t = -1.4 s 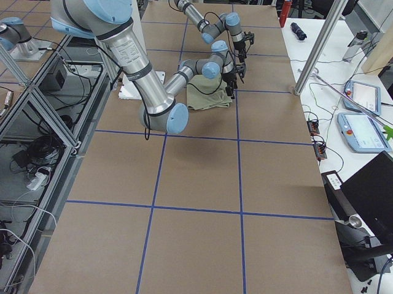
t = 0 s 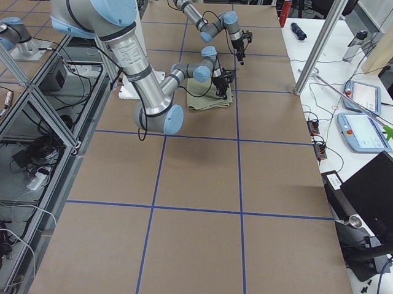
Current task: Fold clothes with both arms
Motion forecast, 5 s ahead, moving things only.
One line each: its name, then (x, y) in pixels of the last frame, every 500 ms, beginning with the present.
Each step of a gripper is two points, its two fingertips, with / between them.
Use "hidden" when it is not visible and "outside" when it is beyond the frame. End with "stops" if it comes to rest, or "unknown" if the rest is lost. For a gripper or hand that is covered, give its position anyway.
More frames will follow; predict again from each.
robot's left gripper: (244, 59)/(242, 66) (243, 59)/(242, 65) (242, 57)/(240, 64) (239, 40)/(235, 47) (241, 8)/(234, 15) outside outside stops
robot's right gripper: (226, 99)/(226, 100) (232, 103)/(232, 103) (237, 98)/(236, 105) (246, 104)/(248, 115) (253, 128)/(261, 141) (234, 172)/(239, 191) (214, 191)/(215, 213) (212, 191)/(212, 213) (212, 190)/(212, 211) stops

